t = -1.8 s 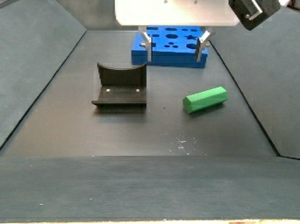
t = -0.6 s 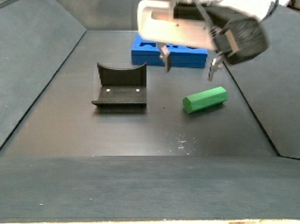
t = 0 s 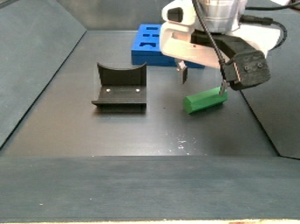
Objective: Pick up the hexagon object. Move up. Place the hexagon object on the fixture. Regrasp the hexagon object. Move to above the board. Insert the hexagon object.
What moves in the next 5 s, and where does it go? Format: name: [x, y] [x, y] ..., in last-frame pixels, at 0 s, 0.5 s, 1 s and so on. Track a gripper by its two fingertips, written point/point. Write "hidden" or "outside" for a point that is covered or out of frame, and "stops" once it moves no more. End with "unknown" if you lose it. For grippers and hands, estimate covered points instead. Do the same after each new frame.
green hexagonal peg: [205, 100] [205, 100] [204, 101] [202, 102] [200, 102] [202, 97] [205, 88] [208, 75] [211, 62] [214, 40] [203, 26]
gripper: [185, 83]/[218, 93] [189, 87]/[220, 100] [197, 101]/[211, 108] [197, 101]/[211, 108] [193, 101]/[207, 108] [194, 99]/[207, 106] [198, 87]/[212, 94] [200, 76]/[216, 83] [203, 61]/[221, 67] [208, 42]/[227, 47] [191, 27]/[210, 31]

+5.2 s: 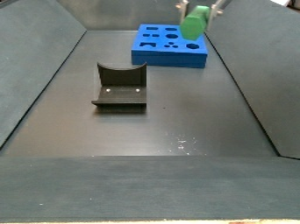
green hexagonal peg: [195, 22] [177, 15] [165, 16] [150, 21] [137, 34] [128, 51] [121, 68] [121, 79] stops
gripper: [182, 24]/[201, 27] [165, 19]/[183, 21] [154, 19]/[171, 20] [137, 28]/[156, 28] [118, 29]/[138, 29] [111, 39]/[130, 38] [113, 71]/[129, 70] [112, 84]/[127, 84] [102, 81]/[136, 80] [97, 59]/[134, 58] [94, 32]/[134, 30]

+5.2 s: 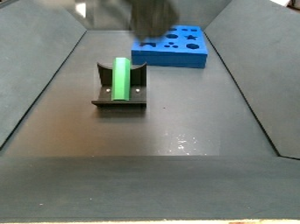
gripper: [95, 18]/[135, 15] [99, 8]/[138, 4] [98, 10]/[138, 6] [99, 10]/[139, 6] [99, 8]/[140, 6] [101, 6]/[144, 4] stops

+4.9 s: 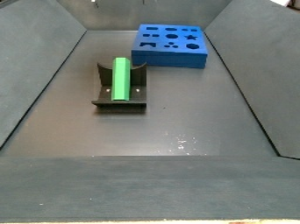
green hexagonal peg: [121, 79] [121, 79] [121, 79] [121, 79] [122, 79] [122, 78] [122, 74] [120, 51] [117, 28] [113, 12] hidden
gripper: [100, 6]/[143, 3] [100, 6]/[143, 3] [103, 21]/[144, 18] [106, 48]/[144, 45] [107, 66]/[142, 63] [107, 77]/[141, 75] [116, 68]/[132, 67] [113, 46]/[130, 44] [108, 22]/[127, 21] outside outside

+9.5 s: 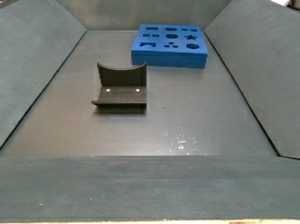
green hexagonal peg: hidden hidden hidden hidden hidden hidden hidden hidden hidden [190, 8] [194, 20]
gripper: outside outside outside outside outside outside outside outside outside outside [187, 17]/[200, 17]

